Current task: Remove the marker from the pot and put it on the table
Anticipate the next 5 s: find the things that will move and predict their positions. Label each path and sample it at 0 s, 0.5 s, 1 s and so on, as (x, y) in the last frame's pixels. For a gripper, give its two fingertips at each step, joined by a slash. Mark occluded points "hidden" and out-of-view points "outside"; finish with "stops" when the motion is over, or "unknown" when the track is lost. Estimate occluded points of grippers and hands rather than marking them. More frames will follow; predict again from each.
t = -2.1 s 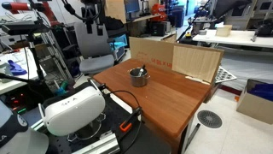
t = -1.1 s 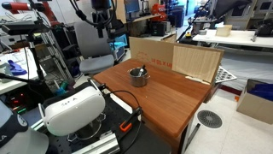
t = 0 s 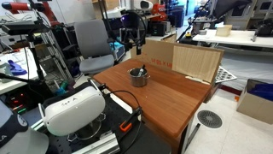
gripper: (138, 54)/(128, 51) (153, 59)/(141, 55) (146, 64)/(135, 61) (144, 69)/(134, 66) (143, 69)/(133, 67) (142, 69)/(132, 66) (144, 61)/(133, 59) (146, 57)/(134, 55) (145, 63)/(133, 60) (146, 69)/(135, 66) (149, 69)/(138, 66)

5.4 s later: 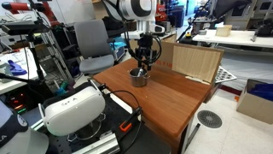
white marker with black cap: (141, 72) (142, 73) (142, 73) (140, 67) (136, 56) (131, 45) (121, 53) (112, 64) (115, 63) (122, 64) (126, 65)
gripper: (149, 70)/(140, 67) (147, 70)/(144, 69) (147, 70)/(144, 69) (144, 64)/(142, 64) (146, 50)/(143, 50) (137, 36)/(134, 36) (130, 42)/(127, 42) (114, 60)/(112, 59) (120, 57)/(118, 57) (125, 59)/(123, 58) (133, 61)/(131, 60)

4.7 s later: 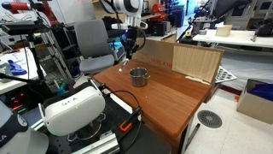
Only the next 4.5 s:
white marker with black cap: (125, 64) (127, 66) (129, 68) (131, 71) (133, 73) stops
gripper: (130, 59)/(128, 58) (134, 61)/(132, 61) (135, 63)/(133, 62) (138, 65)/(133, 63) (140, 62)/(131, 60) (137, 55)/(128, 53) (134, 45)/(124, 44) stops

